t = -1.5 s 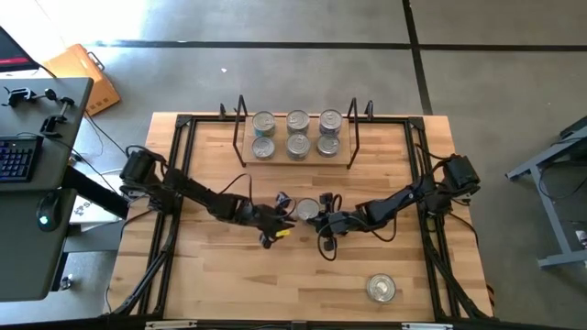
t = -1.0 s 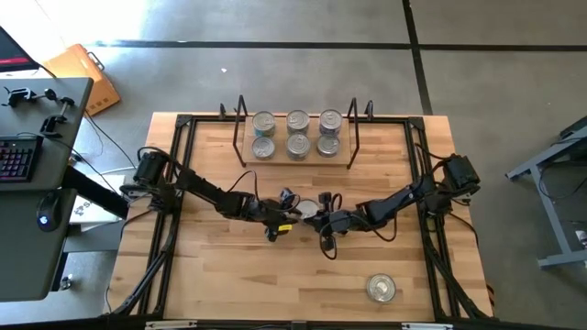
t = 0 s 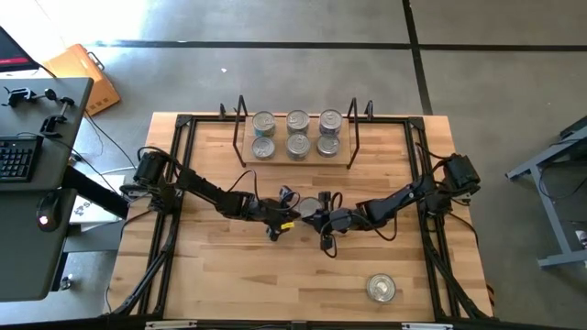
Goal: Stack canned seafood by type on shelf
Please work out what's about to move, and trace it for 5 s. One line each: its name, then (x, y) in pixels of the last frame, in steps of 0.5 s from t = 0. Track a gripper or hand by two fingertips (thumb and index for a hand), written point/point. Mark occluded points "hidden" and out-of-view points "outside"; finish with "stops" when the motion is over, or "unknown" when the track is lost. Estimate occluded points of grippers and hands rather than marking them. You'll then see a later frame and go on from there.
robot's right gripper: (303, 220)/(303, 220) (313, 225)/(314, 219) (313, 238)/(313, 231) (312, 235)/(312, 229) (312, 234)/(312, 228) (311, 239)/(310, 232) (317, 236)/(315, 224) (318, 221)/(316, 209) (314, 219)/(313, 214) (314, 218)/(315, 217) (317, 225)/(318, 215)

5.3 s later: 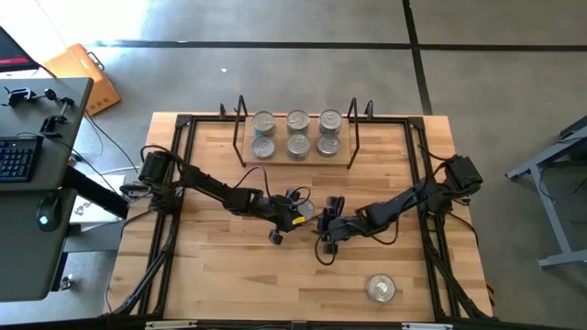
blue-labelled silver can: (304, 211) (299, 211) (294, 212) (289, 212) (289, 211) (305, 212) (316, 189) (325, 160) (330, 143) stops
robot's left gripper: (304, 219)/(301, 225) (297, 220)/(296, 220) (290, 225)/(290, 225) (284, 218)/(284, 218) (285, 216)/(285, 216) (283, 211)/(283, 211) (281, 213)/(281, 213) stops
robot's right gripper: (312, 230)/(313, 219) (312, 238)/(312, 227) (303, 231)/(303, 220) (304, 225)/(304, 207) (290, 220)/(287, 207) (305, 220)/(304, 214) (327, 167)/(328, 161) (327, 147)/(328, 141) (330, 154)/(331, 141) (324, 172)/(328, 158) (356, 283)/(359, 268)

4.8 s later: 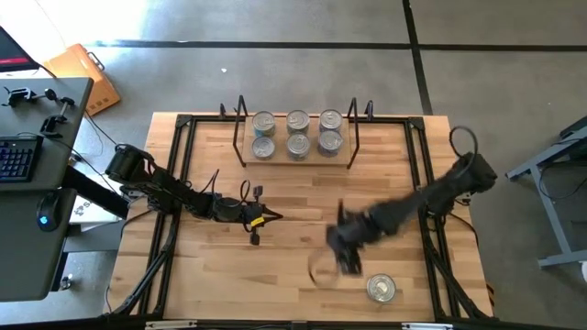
silver pull-tab can: (381, 288) (380, 287) (380, 287) hidden hidden (285, 233) (285, 233) (286, 232) (284, 234) (266, 245) (266, 245)
robot's left gripper: (283, 217)/(283, 217) (283, 217)/(283, 218) (283, 218)/(283, 218) (283, 218)/(283, 218) (283, 220)/(283, 220) (264, 241)/(264, 241) (280, 226)/(280, 226) (271, 234)/(271, 234) (276, 226)/(276, 226) (266, 205)/(266, 205) (258, 245)/(257, 248)
robot's right gripper: (336, 253)/(336, 237) (376, 292)/(379, 286) (369, 279)/(369, 279) (374, 264)/(374, 264) (317, 250)/(317, 250) (318, 229)/(318, 229) (301, 215)/(301, 215) (299, 231)/(299, 231) (292, 221)/(292, 221) (294, 225)/(294, 225) (294, 219)/(294, 219)

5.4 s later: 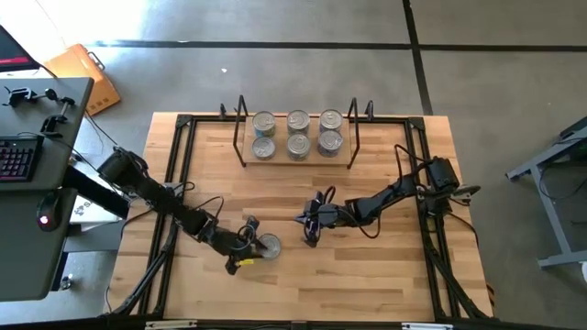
silver pull-tab can: (268, 247) (270, 235) (267, 232) (270, 230) (269, 216) (268, 172) (265, 144) stops
robot's left gripper: (264, 248)/(260, 255) (262, 228)/(260, 233) (266, 239)/(262, 250) (266, 238)/(265, 240) (267, 231)/(267, 231) (270, 180)/(270, 180) (267, 153)/(267, 153) (260, 141)/(261, 145) (258, 171)/(259, 176) (240, 177)/(241, 181) (226, 166)/(227, 169)
robot's right gripper: (294, 219)/(294, 219) (294, 216)/(294, 216) (294, 216)/(294, 216) (294, 216)/(294, 216) (294, 216)/(294, 216) (295, 216)/(295, 216) (295, 216)/(295, 216) (295, 216)/(295, 216) (300, 214)/(300, 214) (344, 207)/(344, 207) (359, 206)/(359, 206)

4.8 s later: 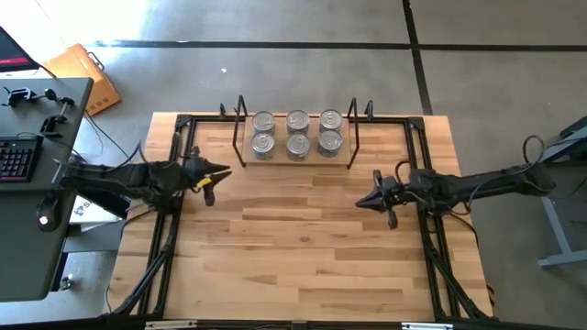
robot's left gripper: (231, 168)/(232, 172) (219, 163)/(220, 166) (230, 186)/(230, 190) (232, 190)/(232, 190) (232, 190)/(232, 190) (233, 191)/(233, 191) (233, 191)/(233, 191) (233, 191)/(233, 191) (233, 191)/(233, 192) (233, 197)/(233, 198) (233, 197)/(233, 198)
robot's right gripper: (355, 205)/(355, 205) (363, 213)/(363, 213) (364, 213)/(364, 213) (364, 210)/(364, 210) (363, 200)/(363, 200) (372, 194)/(372, 194) (369, 179)/(369, 179) (369, 196)/(369, 196) stops

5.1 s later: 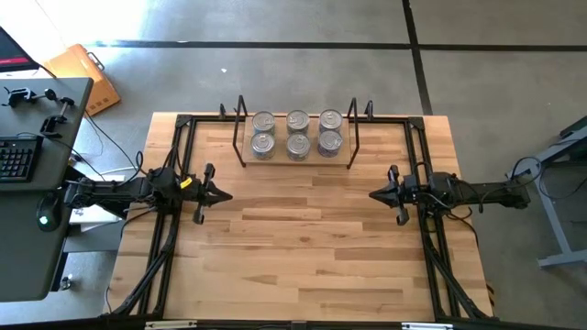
human hand: outside outside outside outside outside outside (13, 223)/(25, 209) (25, 214)/(38, 200) (28, 214)/(42, 200) stops

